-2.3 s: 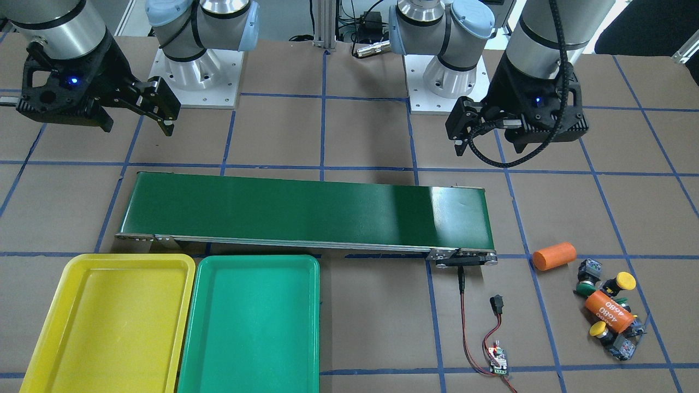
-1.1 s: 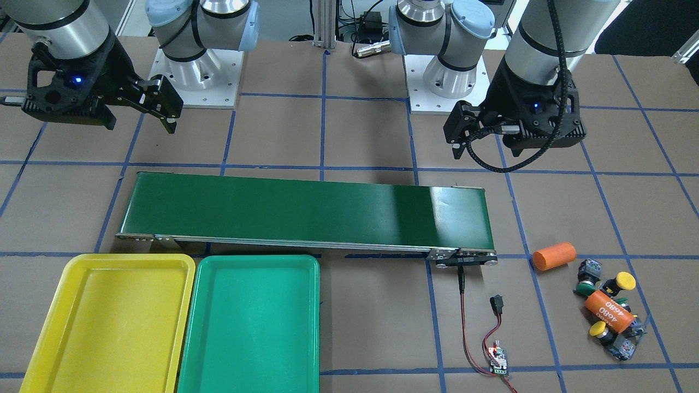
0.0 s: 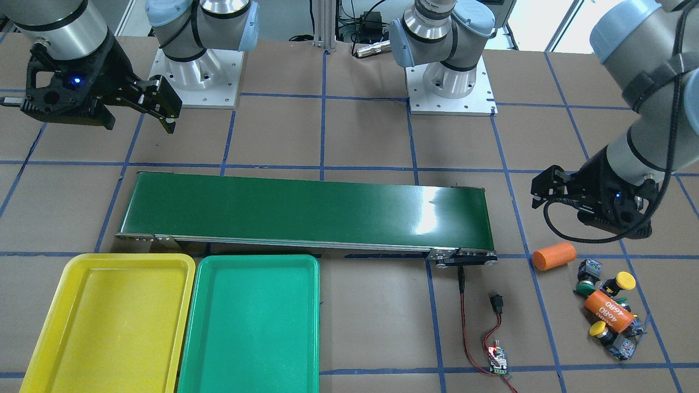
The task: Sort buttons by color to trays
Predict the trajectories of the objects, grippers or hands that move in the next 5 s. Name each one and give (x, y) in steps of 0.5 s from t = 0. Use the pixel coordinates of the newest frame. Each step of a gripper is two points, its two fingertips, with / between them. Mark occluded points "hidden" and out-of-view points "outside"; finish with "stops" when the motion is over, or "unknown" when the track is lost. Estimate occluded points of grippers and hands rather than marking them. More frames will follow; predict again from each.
plain orange cylinder: (554, 257) (554, 257) (554, 257) (554, 257) (554, 258) (554, 257) (536, 227) (502, 218) (467, 209) (452, 208) (444, 208)
robot's left gripper: (581, 220)/(533, 205) (584, 271)/(547, 243) (567, 271)/(541, 240) (562, 268)/(538, 235) (561, 274)/(538, 242) (555, 268)/(540, 249) (536, 239)/(524, 221) (478, 219)/(470, 199) (460, 218)/(452, 199) (462, 220)/(448, 190) (522, 226)/(496, 191)

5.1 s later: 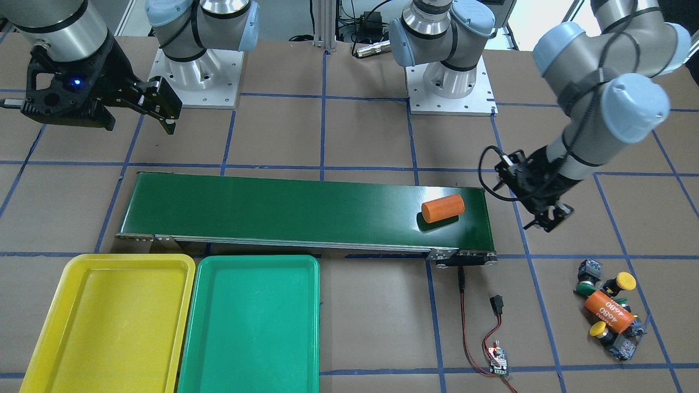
plain orange cylinder: (442, 209) (434, 208) (426, 208) (420, 207) (414, 207) (406, 207) (400, 207) (390, 207) (381, 207) (373, 207) (365, 207)
yellow push button: (619, 284) (619, 284) (619, 284) (619, 284) (620, 284) (620, 279) (619, 266) (548, 233) (473, 203) (462, 205) (451, 206)
robot's left gripper: (539, 230)/(509, 197) (617, 262)/(575, 240) (635, 278)/(596, 269) (638, 279)/(601, 275) (632, 280)/(599, 278) (623, 277)/(610, 277) (603, 247)/(590, 246) (521, 210)/(509, 208) (470, 197)/(457, 195) (461, 202)/(447, 199) (479, 198)/(441, 192)
robot's right gripper: (171, 129)/(115, 126) (170, 129)/(115, 125) (170, 129)/(114, 126) (170, 129)/(114, 126) (170, 129)/(114, 125) (168, 128)/(111, 125) (167, 128)/(111, 125) (167, 128)/(111, 125) (167, 129)/(111, 125) (168, 124)/(111, 120) (162, 119)/(107, 114)

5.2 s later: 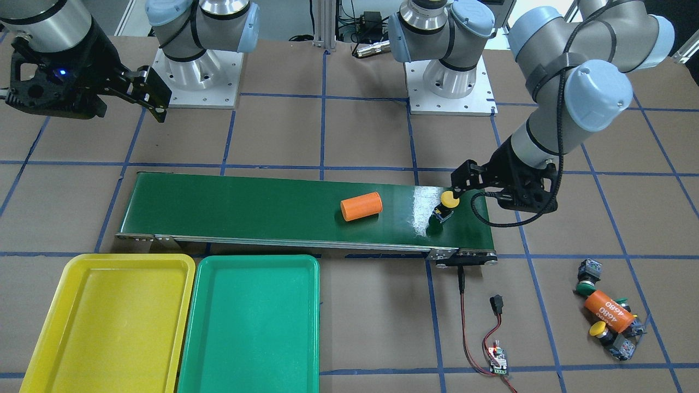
plain orange cylinder: (362, 206) (353, 206) (344, 206) (336, 205) (327, 205) (319, 204) (310, 204) (302, 203) (294, 203) (286, 203) (278, 202)
yellow push button: (446, 206) (437, 206) (428, 206) (420, 205) (411, 205) (403, 205) (394, 205) (386, 205) (378, 204) (370, 204) (363, 203)
orange cylinder with white text: (608, 311) (608, 311) (608, 311) (608, 311) (608, 312) (607, 312) (573, 287) (528, 254) (484, 221) (464, 211) (453, 209)
robot's left gripper: (498, 201)/(458, 196) (587, 245)/(546, 248) (642, 307)/(601, 308) (634, 307)/(598, 312) (622, 308)/(588, 316) (612, 310)/(591, 315) (615, 307)/(596, 311) (567, 269)/(546, 273) (485, 216)/(464, 219) (474, 210)/(458, 221) (452, 202)/(441, 218)

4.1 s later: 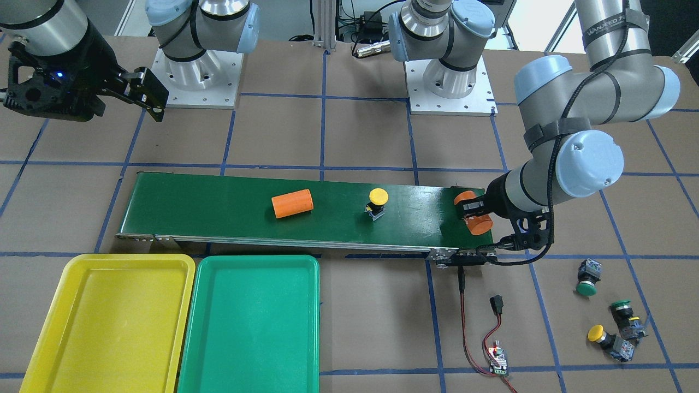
plain orange cylinder: (292, 203) (284, 203) (277, 202) (269, 202) (260, 202) (252, 202) (243, 203) (235, 204) (227, 204) (219, 204) (211, 203)
yellow push button: (376, 204) (368, 204) (361, 203) (353, 203) (346, 202) (338, 202) (329, 201) (320, 201) (312, 201) (304, 200) (296, 200)
orange cylinder with white text: (473, 213) (461, 211) (450, 208) (440, 209) (432, 212) (424, 215) (416, 214) (408, 213) (400, 213) (392, 212) (385, 212)
green push button: (589, 277) (589, 277) (589, 277) (589, 277) (589, 277) (589, 277) (589, 277) (589, 277) (569, 267) (536, 250) (503, 233)
robot's left gripper: (480, 211)/(460, 215) (471, 210)/(456, 223) (448, 201)/(438, 217) (450, 201)/(437, 222) (513, 204)/(486, 224) (582, 227)/(548, 234) (605, 261)/(567, 251) (610, 277)/(574, 257) (598, 277)/(577, 264) (584, 269)/(570, 257) (520, 245)/(511, 230)
robot's right gripper: (159, 117)/(105, 111) (160, 115)/(105, 110) (160, 115)/(105, 110) (160, 114)/(105, 109) (158, 113)/(102, 108) (164, 120)/(109, 115) (191, 131)/(138, 129) (199, 124)/(145, 123) (200, 125)/(147, 124) (202, 132)/(149, 131) (203, 134)/(151, 133)

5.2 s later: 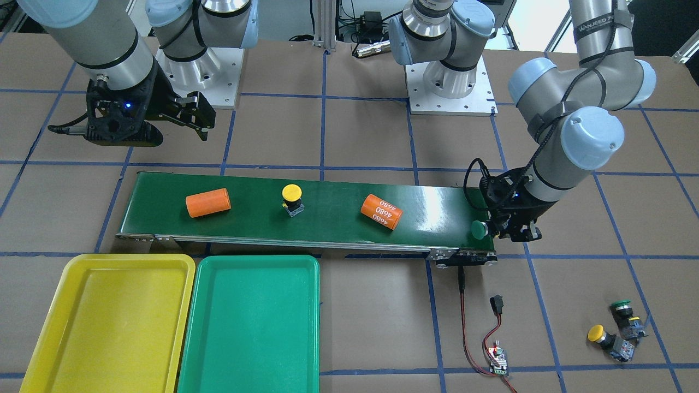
plain orange cylinder: (208, 203) (199, 203) (191, 203) (183, 203) (177, 203) (167, 202) (158, 202) (151, 203) (142, 202) (132, 201) (113, 209)
yellow push button: (293, 200) (284, 200) (276, 199) (269, 199) (262, 199) (252, 198) (243, 198) (237, 198) (229, 197) (220, 197) (197, 209)
orange cylinder with white text: (381, 212) (373, 211) (365, 211) (359, 210) (352, 210) (344, 209) (335, 209) (329, 208) (320, 207) (311, 206) (304, 206)
green push button: (488, 225) (465, 218) (451, 220) (444, 220) (438, 219) (428, 219) (419, 218) (414, 218) (405, 218) (396, 217) (389, 217)
yellow push button: (611, 342) (611, 342) (611, 342) (611, 342) (611, 342) (611, 342) (611, 342) (611, 342) (593, 323) (573, 302) (536, 270)
robot's left gripper: (500, 235)/(493, 219) (477, 224)/(472, 209) (480, 233)/(468, 201) (561, 273)/(538, 233) (633, 341)/(609, 296) (637, 367)/(615, 323) (623, 362)/(604, 320) (615, 362)/(598, 322) (605, 353)/(597, 333) (585, 321)/(577, 301) (518, 259)/(510, 240)
robot's right gripper: (204, 136)/(152, 135) (206, 141)/(154, 140) (221, 148)/(172, 148) (232, 164)/(187, 165) (229, 171)/(184, 174) (231, 174)/(186, 175) (234, 177)/(190, 177) (239, 189)/(196, 189) (241, 192)/(199, 192) (234, 193)/(205, 194) (214, 201)/(195, 202)

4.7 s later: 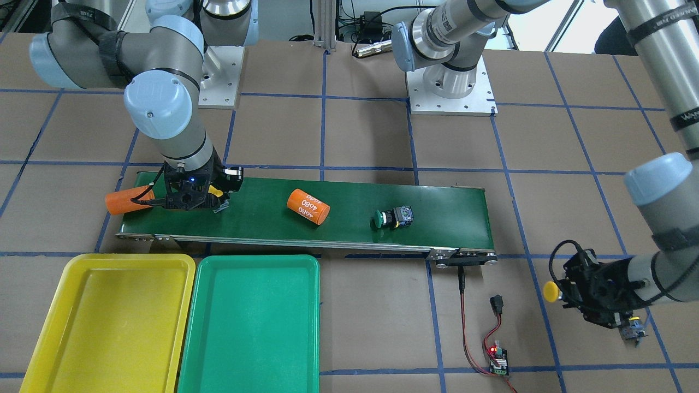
plain orange cylinder: (129, 201) (104, 213) (82, 224) hidden hidden hidden hidden (76, 225) stops
yellow push button: (217, 196) (186, 215) (157, 235) (155, 261) (153, 288) (151, 313) stops
orange cylinder with white text: (308, 206) (301, 206) (294, 205) (285, 205) (276, 204) (267, 204) (259, 203) (250, 202) (242, 201) (233, 200) (227, 199)
green push button: (393, 217) (386, 217) (379, 217) (370, 217) (361, 216) (352, 216) (344, 216) (335, 215) (326, 214) (318, 214) (311, 213)
yellow push button: (566, 295) (520, 258) (477, 224) (465, 221) (453, 218) (441, 215) (432, 215) (424, 215) (415, 214) (407, 214) (400, 213)
robot's left gripper: (562, 302)/(554, 281) (501, 248)/(494, 229) (473, 229)/(466, 212) (465, 228)/(454, 204) (515, 251)/(492, 214) (590, 287)/(570, 244) (648, 309)/(627, 267) (659, 316)/(634, 275) (662, 323)/(625, 291) (653, 328)/(613, 312) (648, 325)/(608, 315)
robot's right gripper: (227, 195)/(208, 196) (206, 208)/(186, 209) (143, 248)/(121, 252) (113, 286)/(89, 292) (126, 274)/(75, 285) (143, 235)/(93, 245) (167, 190)/(120, 194) (177, 173)/(131, 179) (178, 165)/(135, 185) (182, 159)/(147, 187) (178, 164)/(155, 199)

